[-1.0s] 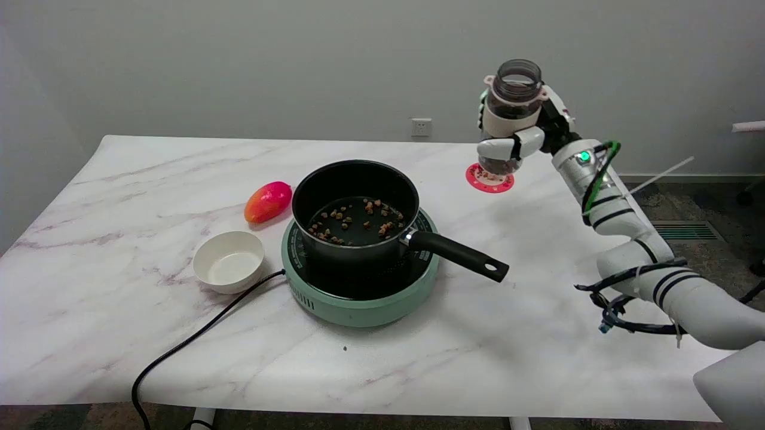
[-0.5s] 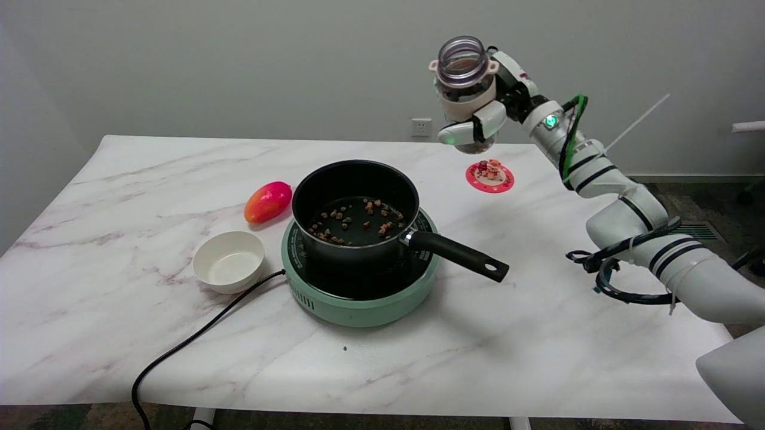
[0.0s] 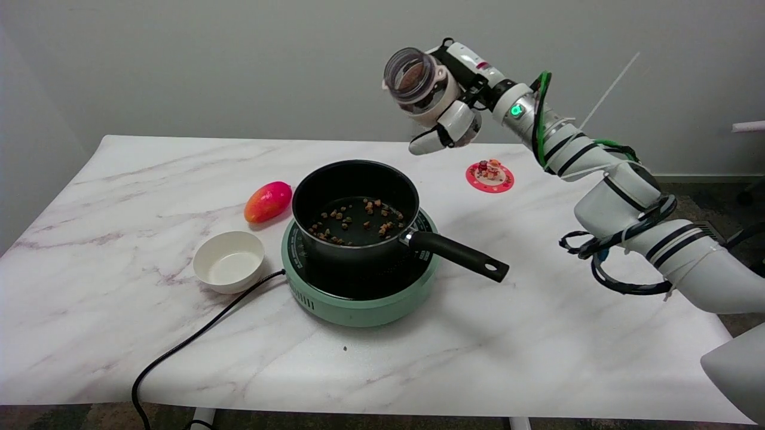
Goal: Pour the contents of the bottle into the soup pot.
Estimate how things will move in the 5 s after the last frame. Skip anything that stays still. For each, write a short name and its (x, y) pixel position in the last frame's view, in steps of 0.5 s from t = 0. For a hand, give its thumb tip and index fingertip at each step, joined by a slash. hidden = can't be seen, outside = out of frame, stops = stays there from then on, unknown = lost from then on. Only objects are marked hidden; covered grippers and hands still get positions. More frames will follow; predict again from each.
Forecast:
clear bottle with beige sleeve: (432, 96) (415, 115) (416, 122) (417, 122) (418, 120) (419, 115) (424, 108) (429, 102) (431, 96) (432, 89) (431, 84)
white five-fingered robot hand: (411, 148)/(400, 74) (412, 176)/(390, 87) (420, 183)/(390, 96) (421, 185)/(383, 99) (420, 185)/(378, 101) (423, 181)/(375, 98) (431, 171)/(377, 92) (436, 163)/(380, 89) (439, 157)/(379, 83) (441, 150)/(378, 79) (442, 145)/(376, 76)

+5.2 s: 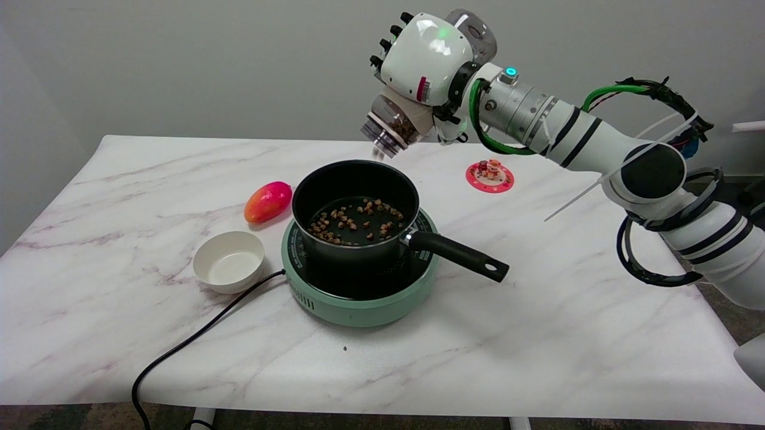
clear bottle with beige sleeve: (430, 82) (426, 82) (426, 82) (430, 84) (433, 86) (437, 88) (440, 91) (425, 96) (411, 100) (401, 97) (404, 94)
white five-fingered robot hand: (442, 143)/(375, 75) (440, 142)/(372, 78) (440, 142)/(372, 79) (443, 143)/(375, 80) (447, 143)/(379, 82) (450, 145)/(383, 85) (453, 147)/(386, 87) (442, 151)/(370, 98) (431, 153)/(354, 108) (424, 150)/(343, 109) (428, 147)/(345, 107)

